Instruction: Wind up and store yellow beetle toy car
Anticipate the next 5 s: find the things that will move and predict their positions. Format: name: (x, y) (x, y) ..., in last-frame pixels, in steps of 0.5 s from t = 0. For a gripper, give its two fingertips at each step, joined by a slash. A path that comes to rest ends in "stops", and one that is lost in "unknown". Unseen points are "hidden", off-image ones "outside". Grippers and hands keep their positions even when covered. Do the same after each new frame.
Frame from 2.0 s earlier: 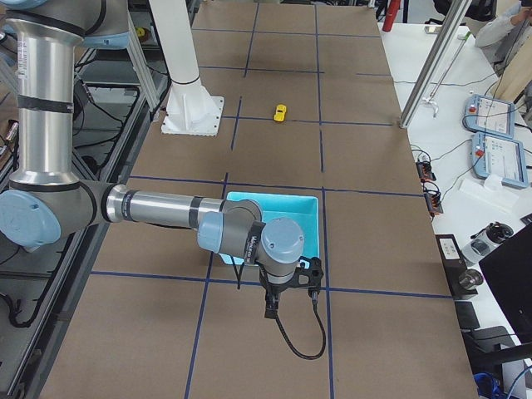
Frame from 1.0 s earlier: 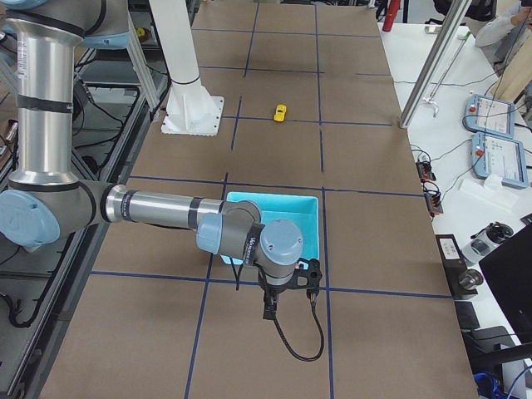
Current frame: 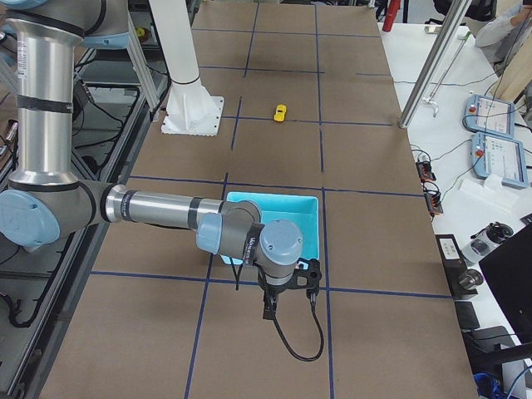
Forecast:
robot's left gripper: outside outside outside/(298, 2) (314, 14)/(298, 18) (295, 53)/(277, 53) (290, 73)/(272, 71) (290, 90)/(273, 88) (286, 103)/(268, 100) (288, 109)/(271, 106) (288, 111)/(271, 109) (288, 114)/(271, 112)

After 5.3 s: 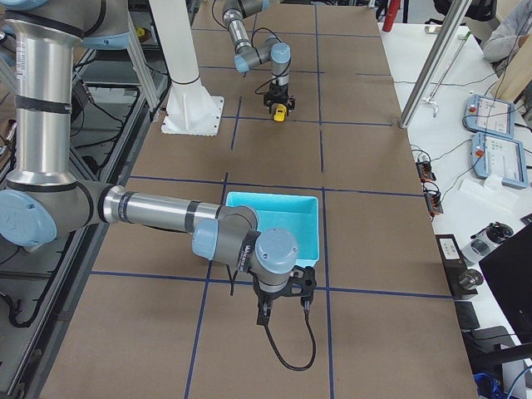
robot's left gripper: (288, 115)/(271, 113) (286, 116)/(271, 114) (283, 115)/(275, 114) (287, 112)/(278, 110) stops

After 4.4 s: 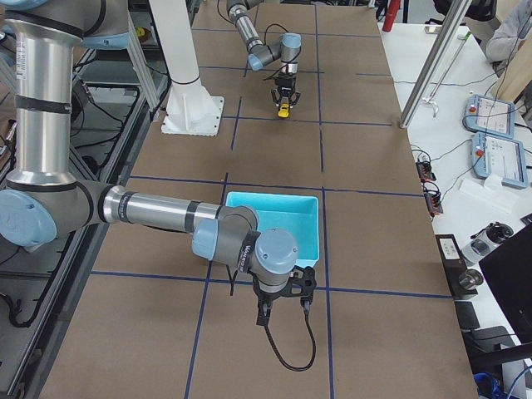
yellow beetle toy car: (283, 110) (285, 108) (286, 106) (288, 103) (291, 99) (289, 109) (285, 132) (281, 149) (280, 152) (280, 155) (279, 156)
robot's left gripper: (288, 113)/(280, 112) (288, 114)/(279, 113) (289, 111)/(281, 109) (292, 103)/(284, 102) (295, 95)/(287, 93) (301, 88)/(286, 86) (304, 86)/(287, 84) (308, 81)/(292, 79) (318, 68)/(301, 66) (321, 59)/(305, 59) (321, 44)/(306, 47)

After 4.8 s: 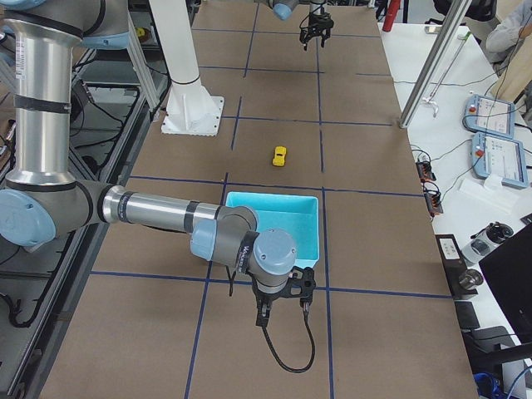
robot's left gripper: (321, 52)/(305, 54) (325, 30)/(312, 37) (328, 7)/(322, 18) (317, 0)/(315, 9) outside/(299, 2) outside stops
robot's right gripper: (267, 285)/(262, 317) (268, 284)/(264, 317) (287, 259)/(290, 289) (291, 224)/(301, 248) (297, 187)/(313, 205) (293, 155)/(310, 168) (284, 142)/(302, 152) (270, 138)/(289, 144) (269, 145)/(288, 149) (271, 150)/(290, 153) (273, 152)/(289, 154)

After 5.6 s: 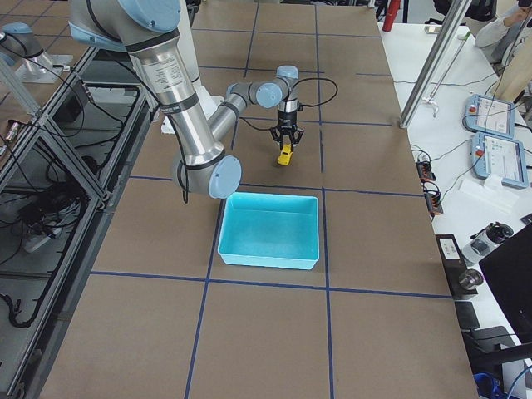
yellow beetle toy car: (285, 155) (287, 157) (289, 160) (282, 173) (275, 186) (269, 200) (264, 215) (264, 221) (264, 227) stops
robot's right gripper: (281, 151)/(290, 153) (280, 149)/(290, 151) (285, 152)/(296, 155) (279, 165)/(290, 168) (269, 182)/(281, 185) (263, 198)/(275, 200) (259, 210)/(271, 210) (259, 215)/(272, 215) (254, 213)/(277, 213) (252, 212)/(277, 214) (259, 237)/(283, 250)

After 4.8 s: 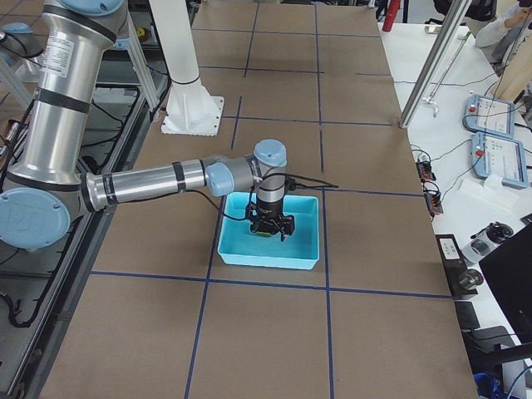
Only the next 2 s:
robot's right gripper: (255, 223)/(280, 229) (274, 257)/(294, 279) (289, 277)/(297, 308) (297, 275)/(292, 306) (295, 278)/(292, 310)

